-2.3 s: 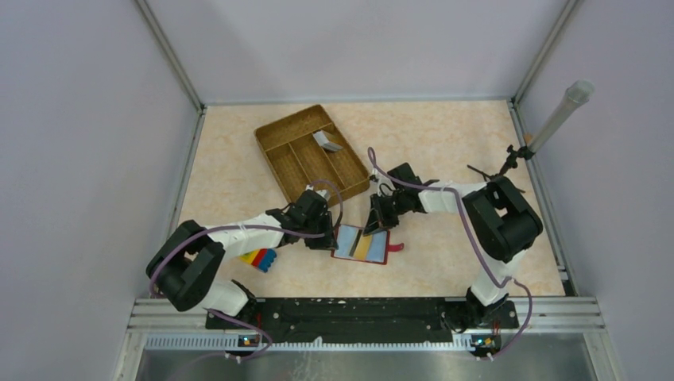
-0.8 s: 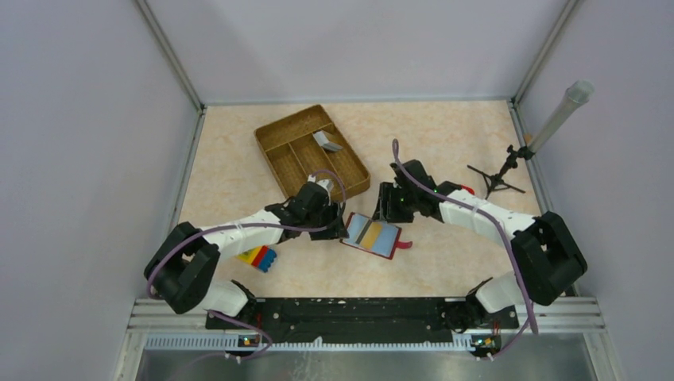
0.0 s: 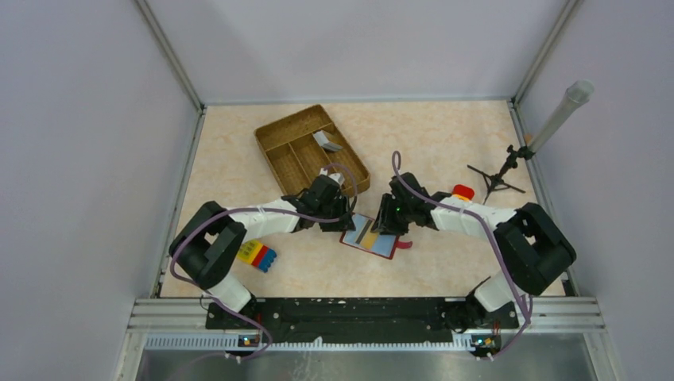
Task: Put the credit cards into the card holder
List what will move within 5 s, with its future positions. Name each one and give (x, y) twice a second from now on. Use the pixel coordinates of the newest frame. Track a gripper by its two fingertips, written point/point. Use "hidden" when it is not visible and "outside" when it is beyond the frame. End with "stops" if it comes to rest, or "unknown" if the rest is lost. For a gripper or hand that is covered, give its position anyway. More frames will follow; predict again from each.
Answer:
robot's left gripper: (344, 229)/(354, 228) (346, 229)/(353, 228) (346, 230)/(352, 229) (342, 234)/(351, 233) (317, 207)/(342, 202) (263, 193)/(287, 181) (265, 188)/(289, 176) (267, 189)/(290, 176) stops
robot's right gripper: (372, 230)/(379, 232) (368, 230)/(374, 231) (362, 230)/(367, 231) (366, 227)/(375, 229) (360, 195)/(381, 192) (315, 153)/(337, 143) (311, 144)/(331, 134) (309, 151)/(328, 141) (311, 149)/(325, 140) (312, 142)/(320, 137) (312, 138)/(319, 134)

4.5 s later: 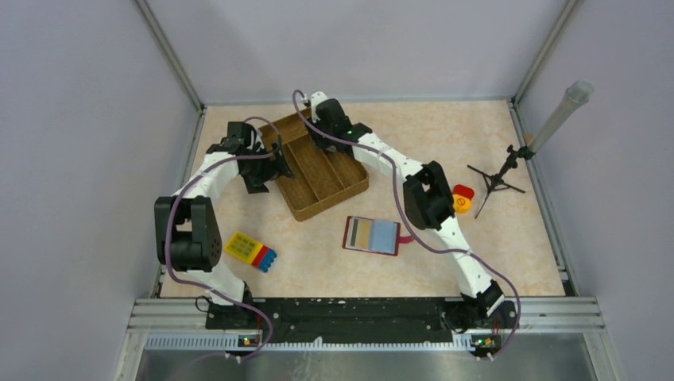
gold credit card with black stripe: hidden hidden hidden hidden hidden hidden hidden (341, 162) (347, 173) (355, 204) (354, 235)
robot's left gripper: (270, 189)/(293, 177) (271, 190)/(294, 177) (271, 190)/(294, 177) (271, 190)/(294, 177) (271, 190)/(294, 177) (271, 190)/(294, 177) (264, 188)/(289, 177) (256, 176)/(283, 167) (277, 173)/(302, 169) (324, 198)/(339, 208) (344, 228)/(348, 234)
robot's right gripper: (312, 142)/(320, 137) (312, 138)/(320, 134) (318, 135)/(322, 134) (318, 142)/(328, 136) (323, 148)/(334, 140) (325, 147)/(332, 142) (335, 143)/(335, 143) (335, 131)/(336, 131) (345, 154)/(345, 154) (361, 201)/(361, 201) (360, 227)/(360, 227)

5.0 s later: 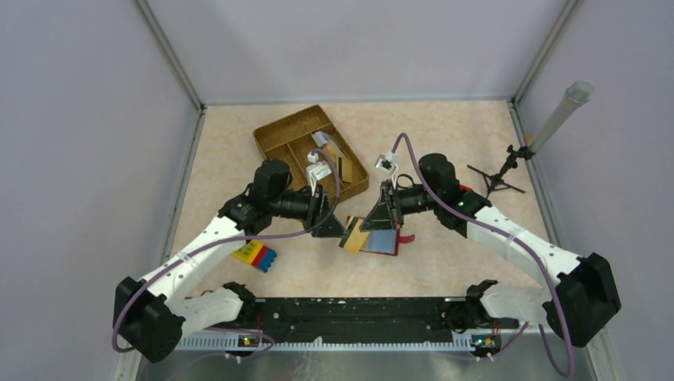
gold credit card with black stripe: (354, 235) (354, 238) (358, 238) (362, 235) (361, 237) (362, 238) (363, 239) (365, 239) (367, 238) stops
robot's left gripper: (344, 228)/(348, 234) (353, 239)/(353, 239) (356, 240)/(356, 240) (362, 234)/(362, 234) (362, 236)/(362, 236) (362, 239)/(362, 239) (364, 240)/(364, 240) (365, 239)/(365, 239) (366, 238)/(366, 238) stops
robot's right gripper: (360, 227)/(360, 227) (359, 228)/(359, 228) (368, 221)/(382, 216) (403, 240)/(420, 241) (406, 236)/(413, 237) (413, 238)/(413, 238) stops

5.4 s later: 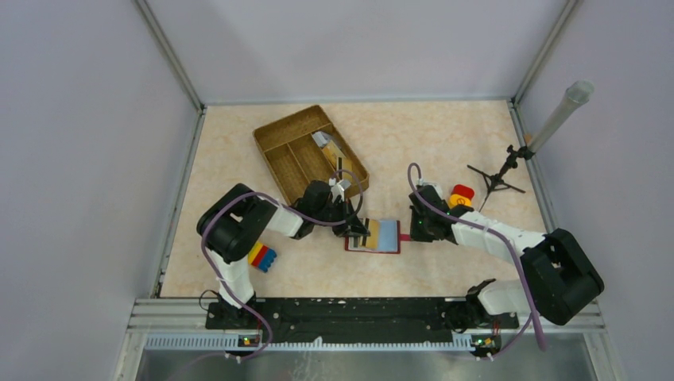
gold credit card with black stripe: (371, 234) (371, 234) (373, 234) (373, 234) (374, 234) (375, 234) (376, 234) (380, 234) (384, 235) (389, 234) (393, 234)
robot's left gripper: (370, 233)/(370, 233) (371, 233)/(371, 233) (371, 235)/(373, 234) (371, 235)/(380, 233) (371, 235)/(390, 234) (365, 233)/(389, 233) (360, 234)/(384, 235) (371, 238)/(391, 239) (375, 238)/(395, 239) (380, 237)/(400, 237) (387, 235)/(408, 238)

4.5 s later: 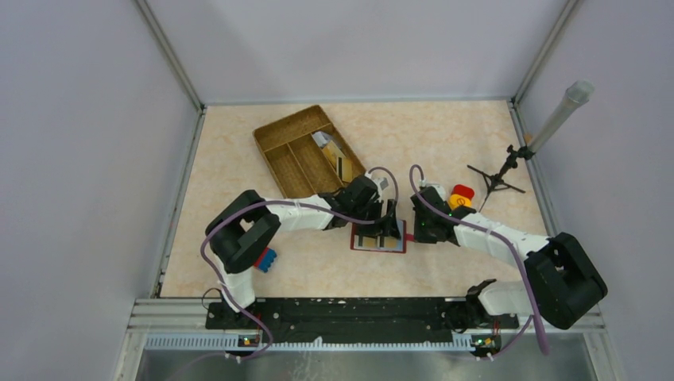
robot's left gripper: (380, 237)/(400, 237) (387, 235)/(408, 238) (375, 233)/(399, 237) (344, 235)/(367, 235) (346, 238)/(363, 238) (347, 238)/(363, 238) stops
robot's right gripper: (418, 237)/(418, 237) (418, 238)/(418, 238) (419, 239)/(428, 240) (402, 227)/(407, 228) (396, 238)/(401, 238) (397, 238)/(400, 239) (391, 238)/(394, 239) (391, 234)/(393, 235) (401, 239)/(404, 240) (398, 238)/(401, 239) (391, 237)/(394, 238)

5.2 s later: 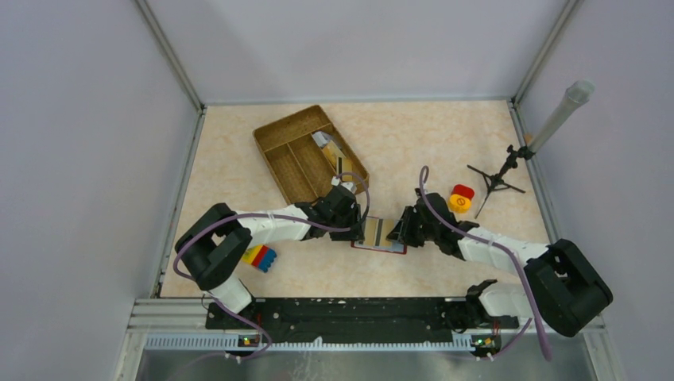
gold credit card with black stripe: (388, 233) (383, 229) (372, 230) hidden hidden hidden hidden hidden hidden hidden hidden
robot's left gripper: (353, 238)/(363, 238) (353, 238)/(363, 238) (339, 240)/(353, 240) (305, 214)/(333, 211) (287, 170)/(314, 164) (270, 179)/(296, 169) (271, 177)/(297, 167) (273, 177)/(299, 167) (275, 177)/(300, 167) (276, 177)/(300, 167) (276, 186)/(297, 179)
robot's right gripper: (388, 237)/(391, 238) (382, 232)/(386, 233) (369, 228)/(376, 229) (365, 210)/(380, 210) (353, 171)/(372, 167) (326, 159)/(344, 156) (318, 161)/(335, 156) (318, 154)/(327, 151) (318, 152)/(327, 149) (323, 145)/(340, 141) (324, 146)/(338, 140)

